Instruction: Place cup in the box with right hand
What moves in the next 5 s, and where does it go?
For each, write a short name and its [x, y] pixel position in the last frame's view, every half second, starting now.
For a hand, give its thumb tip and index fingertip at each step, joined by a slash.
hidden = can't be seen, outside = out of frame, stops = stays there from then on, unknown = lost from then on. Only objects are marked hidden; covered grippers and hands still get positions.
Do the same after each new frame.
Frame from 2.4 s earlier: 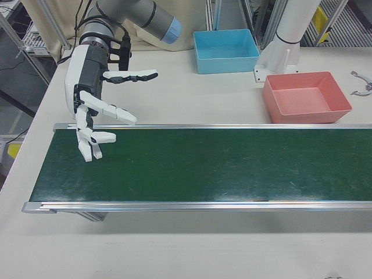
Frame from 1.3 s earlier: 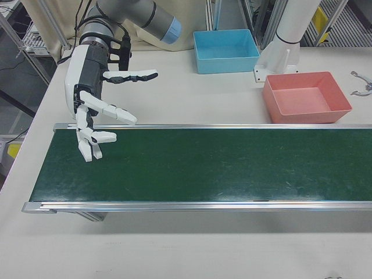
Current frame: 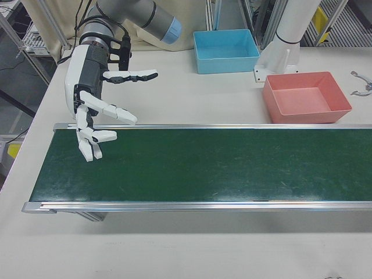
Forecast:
white five-fingered robot hand: [157, 74]/[136, 122] [157, 74]/[136, 122] [157, 74]/[136, 122] [157, 74]/[137, 122] [158, 75]/[137, 122] [158, 76]/[137, 124] [158, 79]/[138, 126] [158, 82]/[139, 129] [158, 87]/[140, 134] [158, 92]/[142, 138] [158, 95]/[142, 141]

